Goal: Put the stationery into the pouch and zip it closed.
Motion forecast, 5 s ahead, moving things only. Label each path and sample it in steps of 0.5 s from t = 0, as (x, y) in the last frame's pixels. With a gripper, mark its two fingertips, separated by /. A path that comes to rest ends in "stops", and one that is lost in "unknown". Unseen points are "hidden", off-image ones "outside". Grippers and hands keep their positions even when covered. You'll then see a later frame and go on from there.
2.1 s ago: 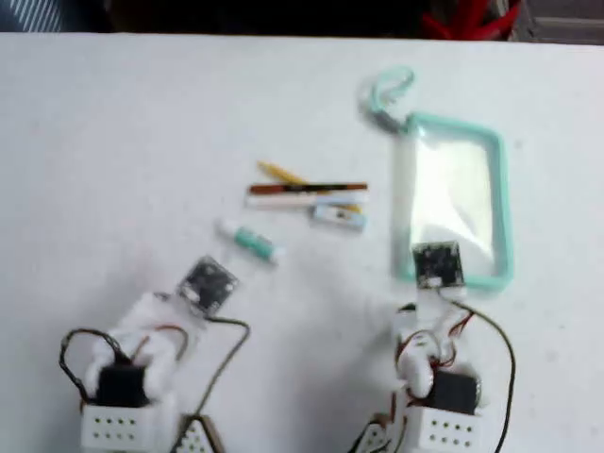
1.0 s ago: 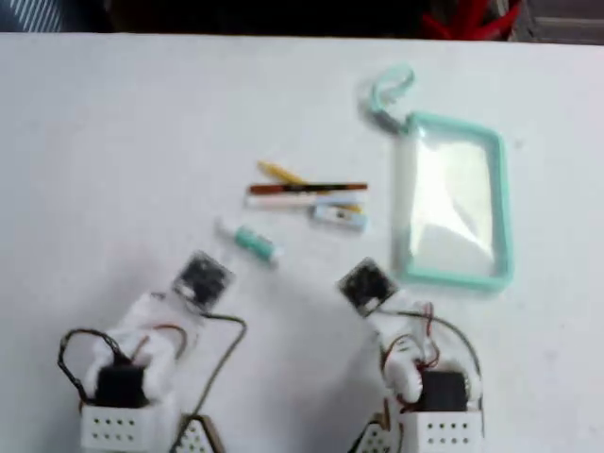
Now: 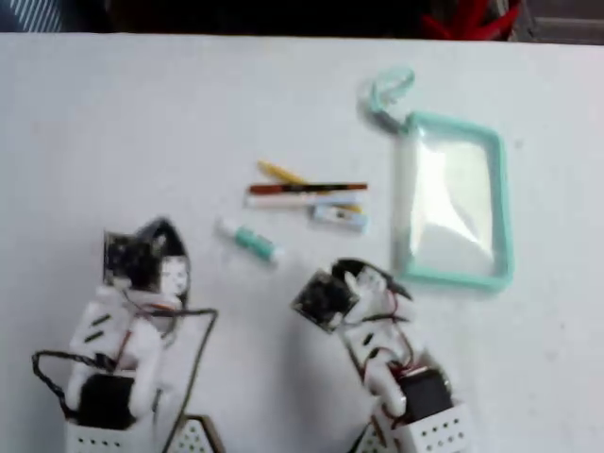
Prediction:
left gripper: (160, 218)/(167, 219) (187, 209)/(194, 210) (190, 204)/(199, 204) (176, 200)/(188, 200) (183, 206)/(196, 207) (190, 210)/(203, 212) (196, 220)/(213, 223) (200, 234)/(226, 238) (200, 241)/(232, 242) (203, 241)/(236, 243) (211, 240)/(250, 242)
right gripper: (332, 267)/(340, 261) (333, 274)/(341, 268) (349, 267)/(367, 256) (374, 250)/(410, 232) (383, 244)/(403, 231) (377, 218)/(411, 201) (371, 162)/(412, 142) (369, 115)/(406, 98) (369, 116)/(400, 103) (374, 117)/(393, 106) (383, 102)/(393, 96)

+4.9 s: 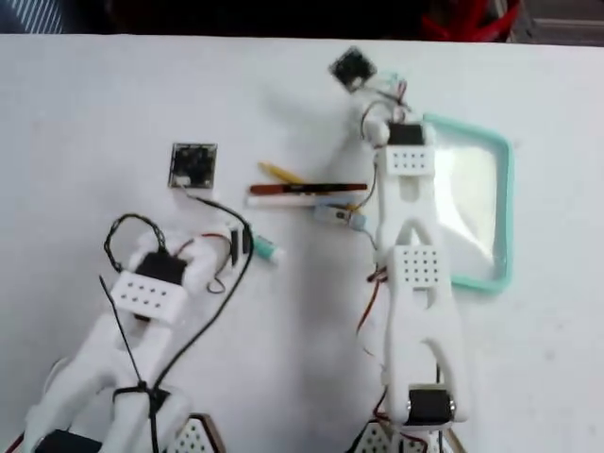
clear pouch with teal zipper: (459, 202) (438, 215) (429, 208) (368, 208) (358, 233) (346, 244) (338, 249) (330, 254) (328, 255) (328, 253) (326, 250)
left gripper: (210, 241)/(247, 243) (217, 236)/(261, 236) (274, 208)/(323, 226) (309, 191)/(384, 225) (323, 176)/(393, 201) (330, 181)/(377, 200) (326, 202)/(361, 218) (322, 223)/(345, 235) (322, 238)/(339, 248) (323, 238)/(340, 248) (319, 234)/(336, 243)
right gripper: (382, 111)/(392, 105) (387, 66)/(397, 59) (408, 8)/(425, 3) (408, 26)/(425, 22) (398, 62)/(414, 58) (399, 88)/(415, 83) (443, 83)/(458, 80) (487, 78)/(501, 76) (553, 96)/(565, 94) (593, 111)/(602, 110) (491, 142)/(530, 127)

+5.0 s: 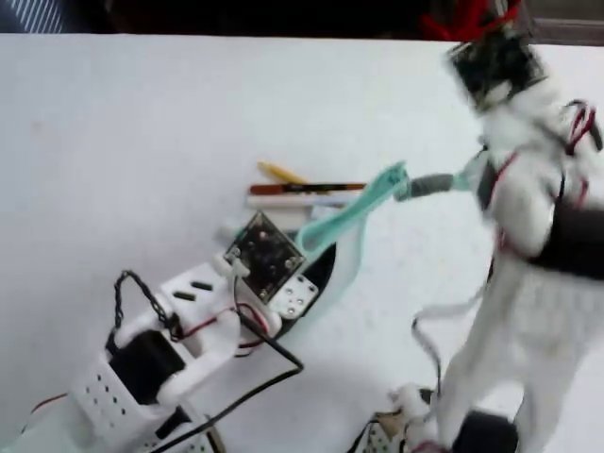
clear pouch with teal zipper: (326, 250) (287, 228) (249, 205) (222, 193) (213, 197) (205, 200) (207, 200) (211, 199) (224, 199) (217, 209) (193, 217)
brown and black pen: (308, 189) (308, 189) (308, 189) (308, 189) (308, 189) (308, 189) (308, 193) (312, 199) (352, 161) (398, 159) hidden
yellow pen: (310, 187) (310, 187) (310, 187) (310, 187) (310, 187) (310, 187) (308, 191) (309, 197) (347, 161) (370, 140) (367, 188)
pastel pink and blue pen: (307, 200) (307, 200) (307, 200) (307, 200) (307, 200) (307, 200) (307, 206) (310, 219) (312, 224) stops
light blue eraser: (335, 216) (335, 216) (335, 216) (335, 216) hidden hidden (335, 226) (337, 232) (337, 237) stops
left gripper: (319, 234)/(336, 243) (265, 218)/(291, 222) (210, 201)/(245, 200) (175, 194)/(214, 189) (170, 201)/(205, 193) (165, 208)/(196, 198) (167, 208)/(198, 199) (163, 213)/(207, 201) (170, 217)/(225, 208) (154, 225)/(213, 210) (132, 229)/(195, 212)
right gripper: (491, 142)/(530, 127) (462, 178)/(502, 160) (433, 214)/(474, 193) (394, 231)/(431, 206) (343, 218)/(365, 190) (291, 206)/(298, 174) (293, 204)/(300, 179) (295, 202)/(300, 188) (329, 155)/(336, 144) (356, 127)/(366, 117) (357, 180)/(367, 172)

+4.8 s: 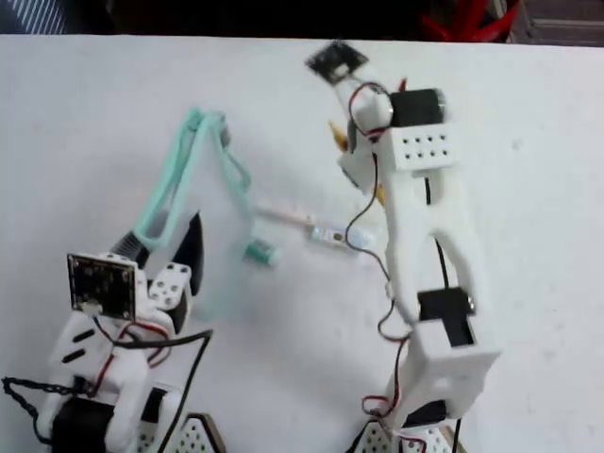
clear pouch with teal zipper: (199, 216) (185, 218) (157, 243) (159, 244) (160, 245) (162, 245) (174, 250) (185, 254) (196, 259) stops
brown and black pen: hidden (389, 216) (400, 215) (403, 214) (405, 213) (408, 211) (366, 182) (324, 154) (282, 125) (238, 112) (237, 99)
yellow pen: (362, 171) (374, 214) (383, 214) (385, 214) (387, 214) (389, 213) hidden hidden hidden hidden hidden
left gripper: (135, 229)/(199, 210) (127, 228)/(188, 213) (110, 219)/(157, 205) (115, 218)/(162, 205) (120, 217)/(167, 205) (126, 216)/(172, 205) (143, 222)/(190, 217) (161, 228)/(209, 229) (178, 234)/(227, 242) stops
right gripper: (356, 167)/(366, 159) (358, 200)/(369, 192) (365, 199)/(394, 184) (375, 197)/(398, 185) (384, 195)/(402, 187) (394, 193)/(406, 188) (352, 164)/(367, 157) (310, 135)/(327, 126) (269, 106)/(288, 95) (230, 81)/(249, 78) (229, 65)/(248, 63)

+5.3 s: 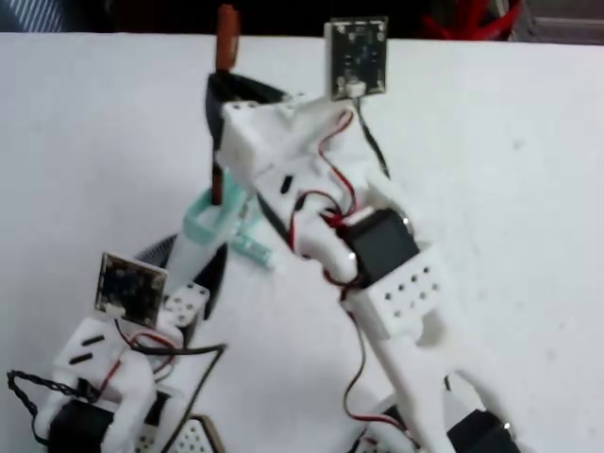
clear pouch with teal zipper: (196, 259) (189, 262) (183, 265) (181, 258) (181, 243) (165, 235) (155, 195) (125, 200) stops
brown and black pen: (222, 108) (208, 168) (194, 229) hidden hidden hidden hidden (138, 200) stops
left gripper: (178, 234)/(227, 242) (168, 233)/(217, 240) (158, 232)/(207, 238) (154, 230)/(203, 232) (148, 227)/(198, 224) (125, 209)/(176, 198) (130, 217)/(174, 215) (121, 220)/(165, 218) (78, 200)/(123, 190) (76, 159)/(121, 152) (68, 149)/(106, 140)
right gripper: (212, 76)/(231, 74) (198, 139)/(218, 132) (184, 202)/(205, 189) (218, 194)/(248, 181) (279, 153)/(319, 142) (278, 201)/(312, 180) (250, 246)/(278, 219) (241, 257)/(264, 232) (248, 257)/(268, 234) stops

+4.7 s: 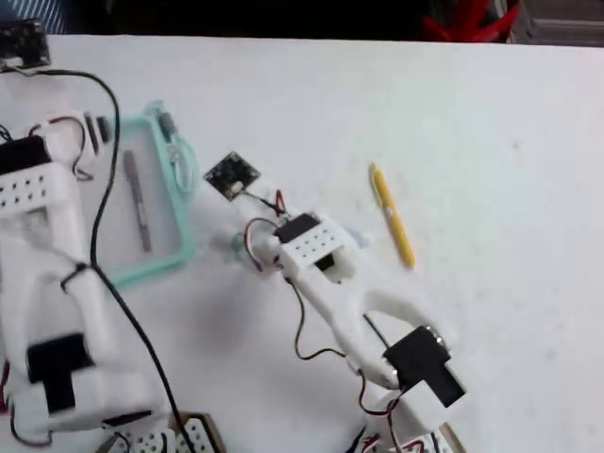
clear pouch with teal zipper: (125, 200) (125, 200) (128, 206) (163, 246) (187, 279) (196, 294) (198, 296) (198, 297) (188, 264) (147, 209) (122, 196)
brown and black pen: (138, 200) (138, 200) (141, 206) (175, 237) (202, 268) (214, 283) (216, 284) (216, 286) (212, 264) hidden hidden
teal and white glue stick: (246, 246) (246, 246) (246, 246) (251, 242) (253, 241) (253, 242) (253, 242) (253, 242) (257, 239) (261, 232) (262, 230)
left gripper: (61, 144)/(108, 134) (72, 153)/(106, 143) (77, 151)/(95, 147) (91, 180)/(105, 186) (97, 215)/(119, 230) (94, 248)/(125, 274) (100, 262)/(135, 287) (106, 263)/(130, 279) (115, 216)/(129, 226) (113, 168)/(126, 178) (108, 155)/(122, 166)
right gripper: (249, 258)/(269, 236) (249, 258)/(269, 236) (249, 258)/(269, 236) (250, 258)/(270, 236) (250, 258)/(270, 236) (250, 258)/(270, 236) (250, 258)/(270, 236) (250, 258)/(270, 236) (259, 254)/(280, 232) (273, 247)/(294, 225) (284, 241)/(306, 221)

